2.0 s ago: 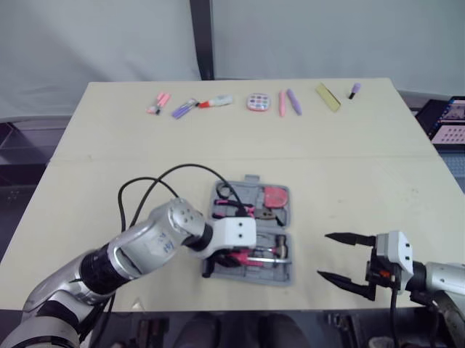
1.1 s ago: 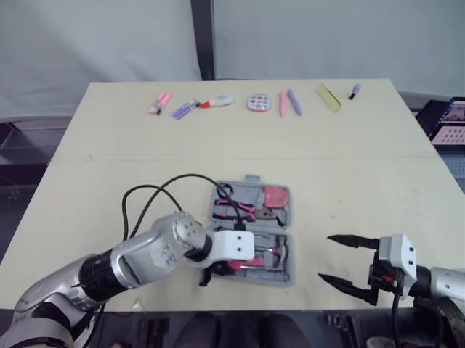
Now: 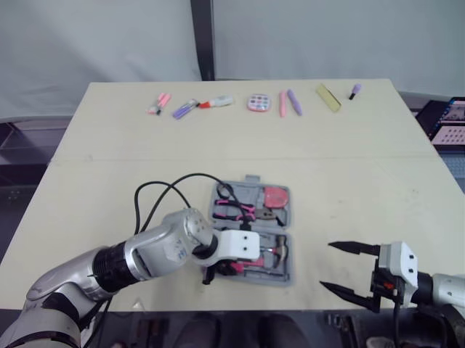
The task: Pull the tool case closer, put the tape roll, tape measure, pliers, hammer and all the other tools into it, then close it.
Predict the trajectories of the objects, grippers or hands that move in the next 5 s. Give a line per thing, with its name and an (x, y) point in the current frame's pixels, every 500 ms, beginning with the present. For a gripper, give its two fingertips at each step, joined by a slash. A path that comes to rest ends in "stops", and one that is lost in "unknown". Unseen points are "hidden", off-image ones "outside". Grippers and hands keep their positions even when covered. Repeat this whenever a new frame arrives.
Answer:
left gripper: (237, 274)/(237, 262) (242, 275)/(242, 262) (242, 275)/(242, 262) (242, 273)/(242, 257) (246, 260)/(244, 254) (244, 260)/(243, 256) (242, 264)/(240, 260) (239, 268)/(238, 265) (230, 247)/(228, 244) (188, 245)/(175, 234) (169, 245)/(152, 232)
right gripper: (319, 282)/(328, 244) (323, 283)/(330, 245) (323, 282)/(330, 244) (322, 280)/(330, 242) (321, 277)/(330, 240) (321, 277)/(330, 240) (322, 276)/(331, 240) (322, 276)/(331, 240) (319, 268)/(330, 233) (310, 260)/(326, 228) (305, 249)/(320, 226)

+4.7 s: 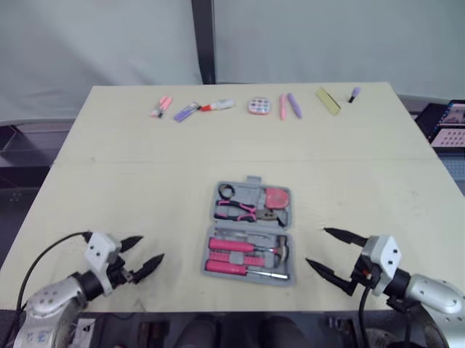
pink-handled screwdriver: (243, 270) (243, 270) (242, 270) (241, 270) (241, 270) (241, 276) (243, 285) (243, 292) (243, 297) stops
grey tool case: (249, 232) (249, 232) (248, 232) (247, 232) (246, 232) (246, 237) (246, 243) (245, 249) (245, 253) stops
left gripper: (164, 254)/(143, 236) (171, 240)/(158, 229) (179, 225)/(174, 223) (190, 224)/(187, 222) (203, 226)/(199, 223) (207, 231)/(204, 228) (209, 237)/(206, 234) (210, 242)/(206, 239) (209, 246)/(205, 243) (207, 249)/(204, 246) (206, 250)/(203, 247)
right gripper: (305, 259)/(323, 228) (305, 242)/(317, 224) (306, 225)/(311, 220) (300, 225)/(304, 222) (293, 228)/(297, 226) (289, 233)/(293, 231) (286, 239)/(289, 236) (283, 243)/(286, 241) (281, 247)/(284, 244) stops

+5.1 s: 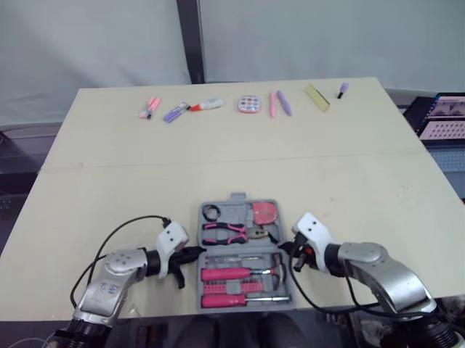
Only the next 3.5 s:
left gripper: (206, 250)/(203, 247) (185, 246)/(181, 243) (214, 277)/(211, 273) (226, 283)/(223, 279) stops
right gripper: (278, 246)/(281, 244) (296, 248)/(299, 245) (292, 215)/(296, 213) (275, 209)/(288, 201) (266, 206)/(279, 203) (263, 205)/(277, 201) (261, 213)/(277, 206) (254, 212)/(268, 210)

